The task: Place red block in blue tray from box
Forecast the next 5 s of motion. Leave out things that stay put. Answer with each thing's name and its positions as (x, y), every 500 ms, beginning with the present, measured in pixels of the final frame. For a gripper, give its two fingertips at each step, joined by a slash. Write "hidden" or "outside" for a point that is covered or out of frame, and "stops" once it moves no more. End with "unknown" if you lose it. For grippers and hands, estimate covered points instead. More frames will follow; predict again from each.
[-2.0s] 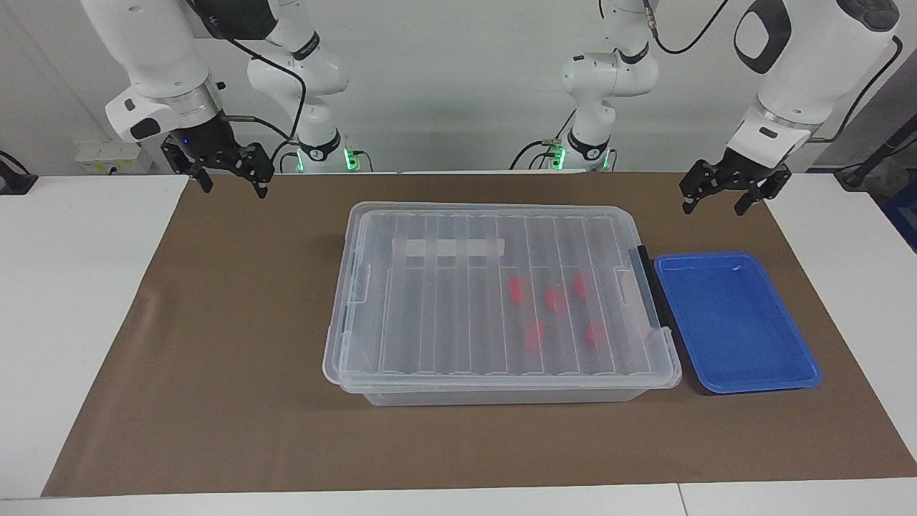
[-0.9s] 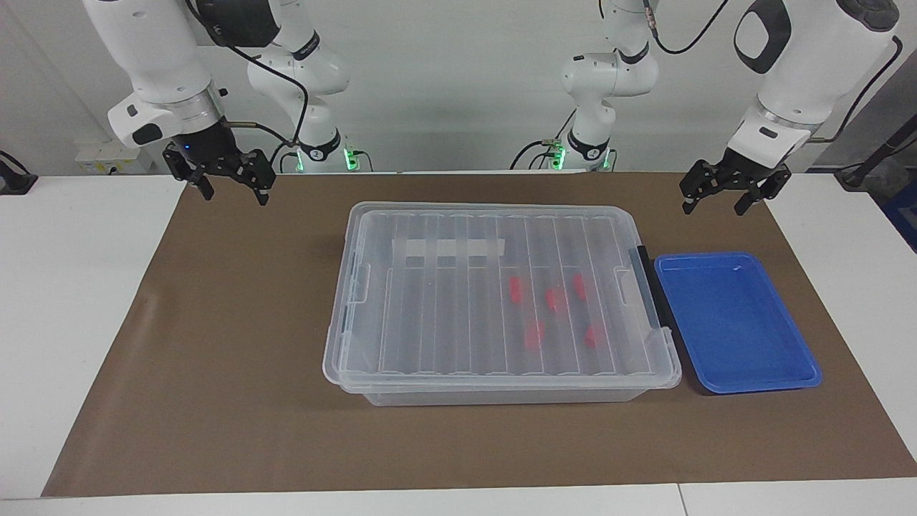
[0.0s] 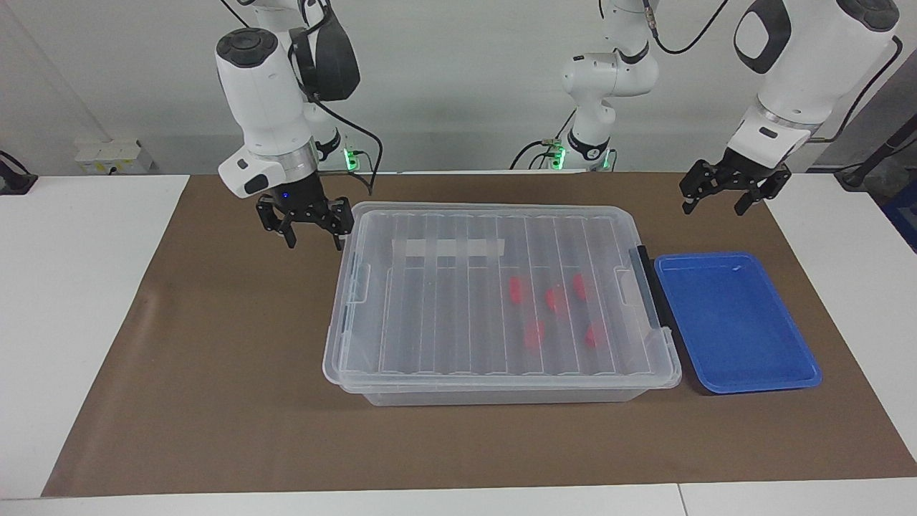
clear plastic lid: (494, 290) (494, 290) (494, 290) (494, 290) (480, 290) (439, 290) (408, 290) (388, 290) (378, 290) stops
robot's left gripper: (691, 210)/(739, 210) (691, 210)/(739, 210) (691, 210)/(739, 210) (691, 210)/(739, 210) (691, 210)/(739, 210) (691, 210)/(739, 210) (686, 210)/(734, 211) (677, 204)/(725, 206) (636, 230)/(673, 217) (583, 257)/(618, 243) (560, 284)/(594, 271)
robot's right gripper: (293, 244)/(338, 246) (300, 261)/(343, 264) (307, 273)/(349, 276) (311, 274)/(353, 274) (280, 281)/(322, 279) (247, 286)/(291, 280) (215, 289)/(260, 278) (187, 288)/(232, 275) (191, 278)/(238, 267) (215, 232)/(263, 231) (210, 212)/(260, 215)

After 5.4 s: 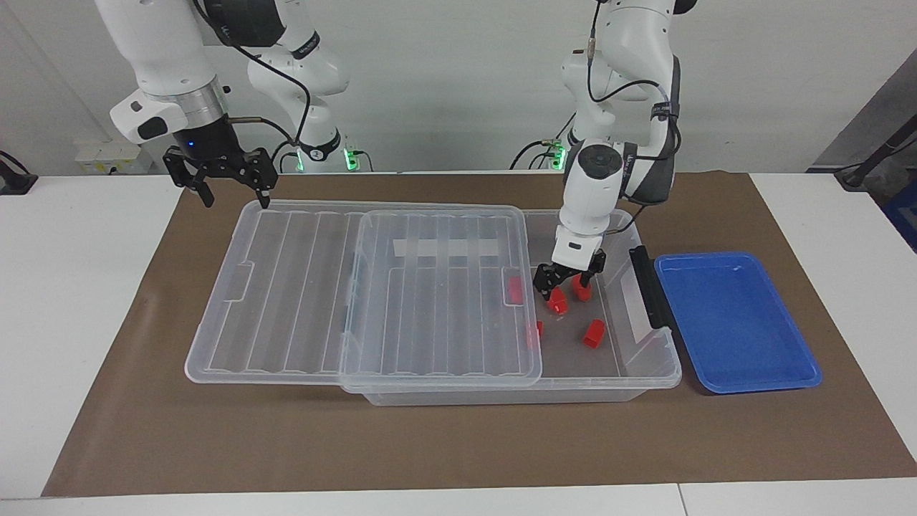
red block: (556, 301) (556, 301) (554, 301) (553, 302) (559, 299) (594, 275) (673, 254) (735, 251) (750, 274) (731, 288) (716, 295)
robot's left gripper: (547, 300)/(581, 289) (543, 305)/(576, 294) (534, 303)/(567, 292) (539, 303)/(558, 297) (547, 301)/(559, 296) (581, 274)/(595, 268) (649, 240)/(665, 237) (732, 242)/(749, 242) (739, 272)/(755, 272) (718, 286)/(733, 286) (702, 295)/(715, 294)
robot's right gripper: (211, 202)/(263, 204) (213, 202)/(264, 204) (214, 206)/(266, 208) (214, 206)/(266, 208) (212, 206)/(263, 208) (212, 206)/(263, 208) (211, 205)/(262, 208) (187, 229)/(216, 232) (181, 269)/(181, 269) (193, 289)/(193, 289) (215, 291)/(215, 292)

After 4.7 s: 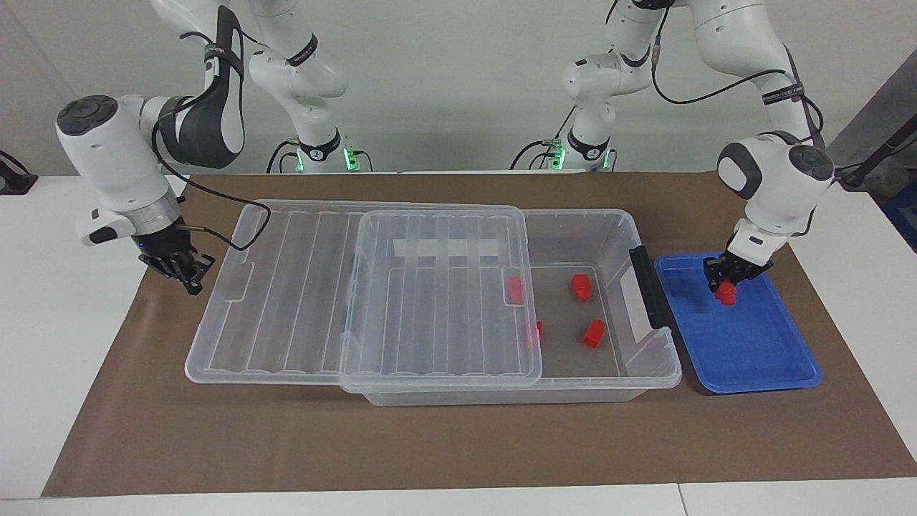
clear plastic lid: (374, 290) (386, 290) (395, 290) (439, 290) (469, 290) (480, 290) (484, 290) (486, 290) (492, 290) stops
red block: (725, 292) (712, 297) stops
robot's left gripper: (713, 291)/(727, 290) (702, 296)/(715, 294) (700, 302)/(713, 300) (690, 302)/(722, 297) (701, 297)/(735, 293) (714, 269)/(755, 266) (682, 218)/(731, 220) (659, 216)/(708, 221) (681, 216)/(730, 218) stops
robot's right gripper: (198, 290)/(198, 290) (222, 292)/(222, 292) (249, 286)/(250, 286) (292, 280)/(292, 280) (313, 276)/(314, 276) (326, 272)/(327, 272) (327, 272)/(327, 272) (331, 271)/(331, 271) (333, 271)/(334, 271) (334, 269)/(335, 269) (271, 252)/(282, 253)

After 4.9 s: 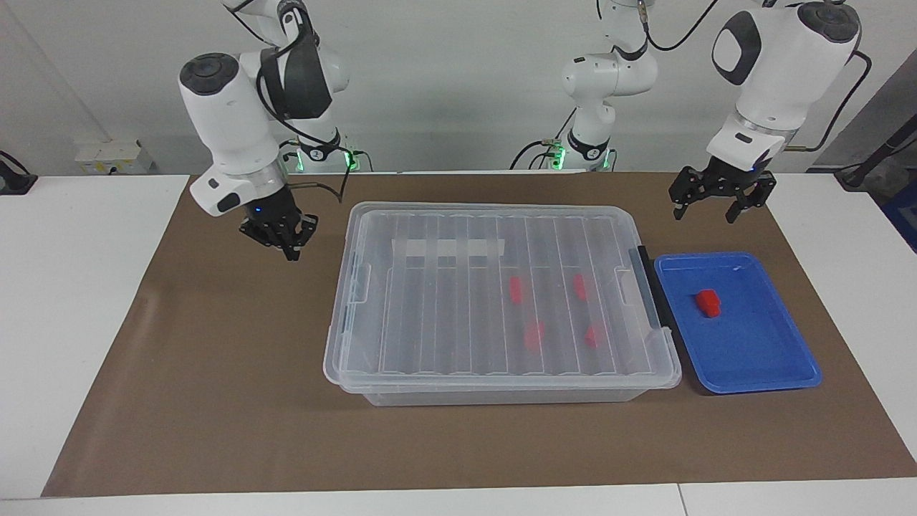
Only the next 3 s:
robot's left gripper: (681, 216)/(730, 218) (680, 216)/(729, 219) (680, 216)/(728, 219) (699, 188)/(751, 190) (709, 183)/(762, 185) stops
robot's right gripper: (293, 257)/(296, 257) (233, 237)/(271, 240) (215, 204)/(265, 208) stops

